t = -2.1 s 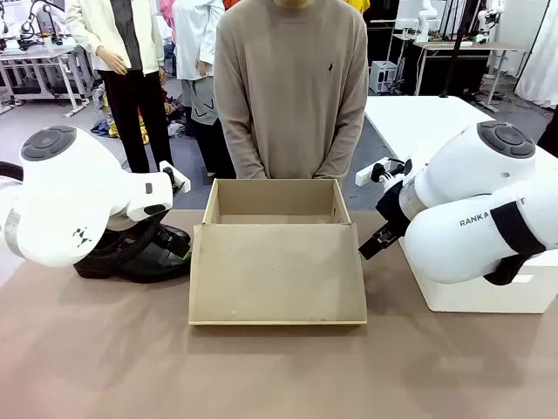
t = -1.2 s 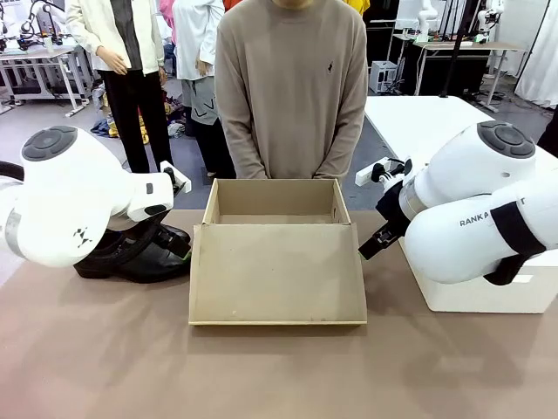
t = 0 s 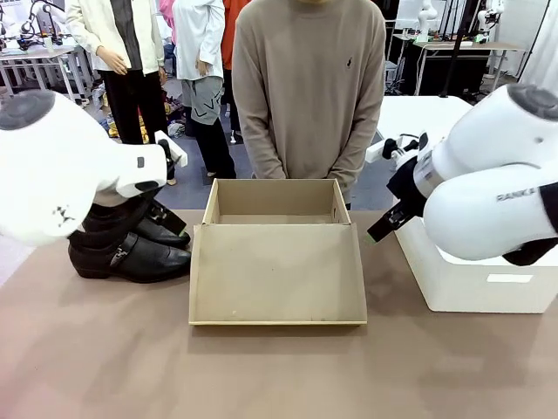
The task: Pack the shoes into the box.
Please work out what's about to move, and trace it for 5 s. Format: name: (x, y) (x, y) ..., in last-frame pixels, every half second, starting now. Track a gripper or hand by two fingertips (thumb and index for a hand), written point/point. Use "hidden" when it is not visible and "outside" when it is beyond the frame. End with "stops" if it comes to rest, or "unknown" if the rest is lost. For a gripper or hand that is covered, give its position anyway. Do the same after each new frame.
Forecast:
white tissue paper: (475, 214) (475, 214) (475, 214) (475, 214) (475, 214) (475, 214) (475, 214) (475, 188) (468, 120) (425, 108) (316, 118)
hand on the left: outside outside outside outside outside outside outside (337, 163)/(334, 177) (388, 135)/(390, 169) (355, 106)/(356, 114) (230, 49)/(235, 45)
hand on the right: outside outside outside (343, 197)/(346, 208) (389, 201)/(399, 210) (466, 207)/(488, 213) (479, 214)/(488, 214) (475, 131)/(484, 137) (456, 61)/(480, 52) (436, 52)/(451, 42) (371, 57)/(373, 45)
robot's left gripper: (181, 230)/(152, 209) (172, 210)/(144, 186) (150, 204)/(137, 172) (126, 189)/(124, 158) (121, 186)/(120, 157) (122, 186)/(121, 157) (122, 186)/(120, 157) (111, 177)/(111, 146) (78, 162)/(92, 133) (70, 156)/(85, 129) (71, 156)/(85, 130)
robot's right gripper: (402, 213)/(373, 234) (406, 199)/(378, 222) (421, 178)/(404, 203) (434, 172)/(425, 196) (431, 174)/(426, 198) stops

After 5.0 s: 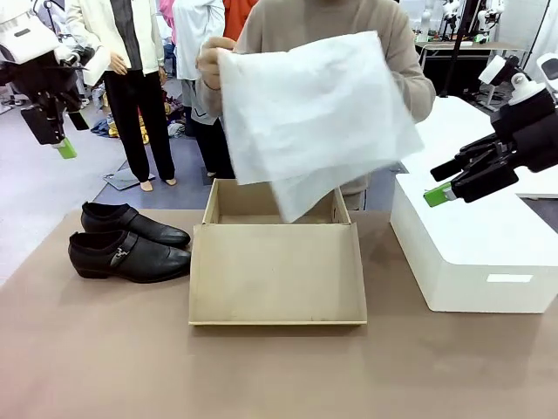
white tissue paper: (316, 118) (298, 158) (280, 199) (270, 222) (273, 219) (276, 209) (275, 221) (274, 234) (275, 244) (275, 238) (275, 237)
hand on the left: (230, 49)/(235, 45) (234, 84)/(234, 89) (238, 120)/(233, 132) (244, 139)/(238, 161) (253, 134)/(253, 168) (226, 144)/(224, 154) (227, 160)/(223, 171) (241, 153)/(234, 168) (280, 221)/(273, 256) (268, 222)/(264, 256) (265, 222)/(264, 257)
hand on the right: (371, 57)/(373, 45) (357, 90)/(356, 87) (344, 124)/(340, 128) (332, 144)/(327, 153) (324, 145)/(319, 155) (319, 154)/(314, 164) (244, 210)/(233, 222) (244, 194)/(239, 212) (253, 175)/(260, 208) (253, 202)/(263, 224) (237, 181)/(238, 199)
robot's left gripper: (71, 156)/(85, 130) (71, 156)/(86, 130) (78, 154)/(90, 132) (86, 163)/(98, 143) (88, 174)/(100, 155) (89, 175)/(101, 155) (89, 175)/(101, 155) (93, 184)/(105, 165) (96, 204)/(107, 186) stops

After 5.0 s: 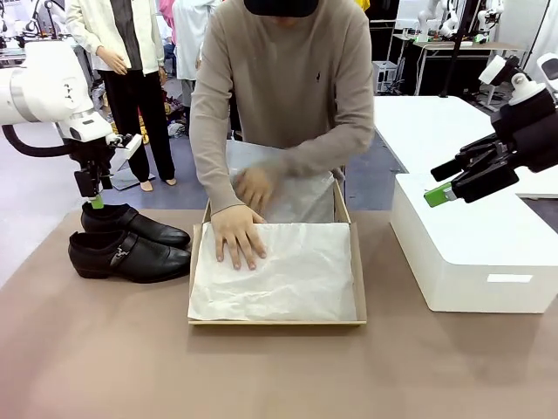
black leather shoe: (133, 227) (133, 227) (133, 227) (133, 227) (133, 227) (133, 227) (133, 227) (133, 227) (133, 225) (131, 224) (130, 210)
hand on the left: (265, 222)/(264, 257) (260, 215)/(259, 244) (251, 179)/(241, 187) (263, 153)/(254, 162) (277, 178)/(267, 185) (264, 181)/(258, 190) outside outside outside outside outside
hand on the right: (237, 181)/(238, 199) (275, 177)/(275, 189) (299, 176)/(299, 187) (318, 162)/(325, 168) (359, 190)/(365, 196) (360, 194)/(363, 199) outside outside outside outside outside
robot's left gripper: (98, 207)/(109, 189) (101, 205)/(112, 187) (105, 205)/(115, 188) (105, 208)/(116, 191) (107, 209)/(118, 192) (109, 214)/(120, 197) (108, 219)/(121, 204) (110, 220)/(122, 207) (115, 219)/(120, 213) (116, 216)/(117, 216) (112, 211)/(113, 211)

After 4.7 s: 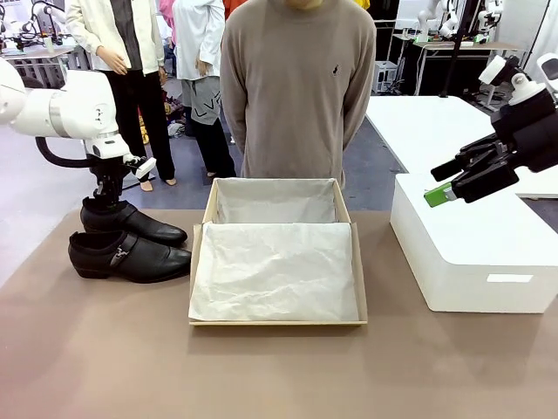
black leather shoe: (130, 223) (130, 202) (129, 180) (129, 158) (144, 152) (142, 155) (147, 157) (180, 158) (213, 159) (238, 166) (244, 169)
robot's left gripper: (115, 215)/(115, 215) (109, 204)/(109, 204) (95, 172)/(96, 171) (108, 150)/(108, 150) (121, 145)/(121, 145) (120, 148)/(120, 147) (124, 149)/(124, 149) (151, 144)/(151, 144) (186, 152)/(186, 151) (212, 157)/(212, 157) (214, 161)/(214, 161)

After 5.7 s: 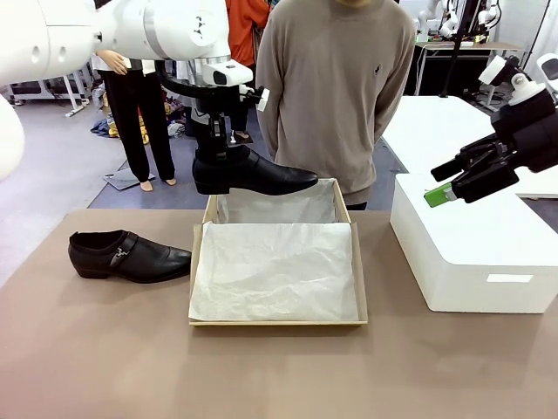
black leather shoe: (251, 173) (268, 182) (272, 187) (273, 193) (273, 199) (271, 206) (269, 212) (269, 219) stops
robot's left gripper: (225, 166)/(225, 165) (241, 173)/(241, 173) (247, 178)/(247, 177) (247, 182)/(247, 181) (249, 190)/(249, 190) (246, 196)/(246, 196) (245, 199)/(245, 198) (245, 198)/(245, 189) (232, 176)/(232, 161) stops

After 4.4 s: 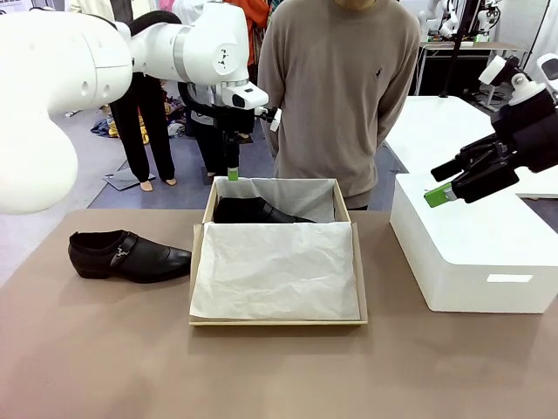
black leather shoe: (269, 219) (269, 219) (269, 219) (269, 219) (269, 219) (270, 213) (275, 206) stops
hand on the left: outside outside outside outside (249, 203)/(242, 218) (248, 206)/(247, 221) (254, 173)/(248, 191) (233, 170)/(221, 189) (228, 152)/(217, 167) (230, 158)/(229, 170) (231, 186)/(241, 199)
hand on the right: outside outside outside outside (301, 177)/(301, 189) (295, 212)/(290, 224) (301, 200)/(294, 213) (299, 199)/(292, 213) (304, 180)/(303, 192) (314, 177)/(318, 184) (323, 193)/(331, 196)
robot's left gripper: (233, 178)/(233, 163) (234, 179)/(234, 164) (231, 177)/(231, 161) (191, 159)/(196, 141) (145, 170)/(158, 151) (144, 177)/(157, 158) (145, 176)/(158, 158) (145, 176)/(158, 158) (129, 176)/(142, 157) (102, 198)/(115, 179) (101, 218)/(114, 198)

